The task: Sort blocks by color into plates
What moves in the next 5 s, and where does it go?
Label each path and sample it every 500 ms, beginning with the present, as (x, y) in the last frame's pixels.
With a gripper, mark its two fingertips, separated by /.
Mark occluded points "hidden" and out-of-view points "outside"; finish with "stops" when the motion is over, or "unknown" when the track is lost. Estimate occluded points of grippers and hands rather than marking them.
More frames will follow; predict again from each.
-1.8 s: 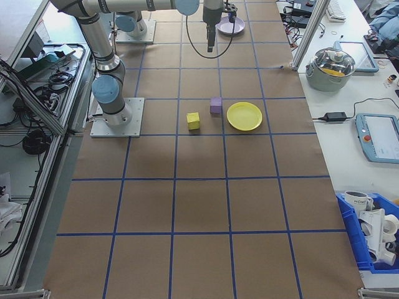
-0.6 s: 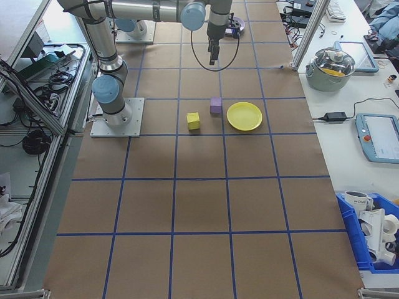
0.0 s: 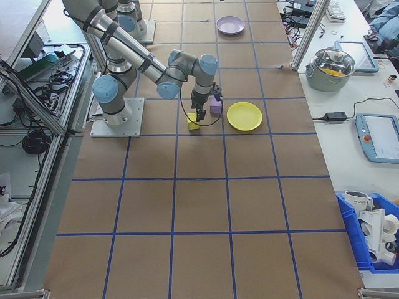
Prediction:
yellow block: (193, 121) (206, 118) (218, 115) (230, 112) (236, 112) (241, 112) stops
purple block: (216, 105) (216, 105) (216, 105) (216, 105) (216, 105) (216, 105) (216, 105) (216, 105) (213, 93) (210, 79) (207, 67)
left gripper: (198, 121)/(203, 118) (209, 120)/(214, 117) (220, 119)/(225, 115) (232, 117)/(237, 113) (239, 117)/(244, 113) (241, 115)/(246, 112) (233, 110)/(237, 107) (218, 108)/(221, 104) (212, 96)/(215, 92) (209, 83)/(211, 78) (206, 71)/(208, 66)

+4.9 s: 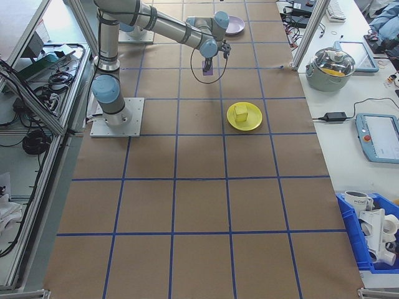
purple block: (208, 68) (203, 61) (198, 55) (195, 50) (195, 50) (195, 50) (195, 50) (195, 50) (195, 50) (204, 44) (217, 33)
left gripper: (206, 72)/(208, 67) (207, 66)/(209, 62) (208, 60)/(211, 56) (208, 55)/(210, 51) (206, 52)/(207, 48) stops
right gripper: outside outside outside outside outside outside outside (198, 49)/(195, 43) (197, 51)/(195, 45) (205, 45)/(204, 40) (218, 34)/(218, 29)

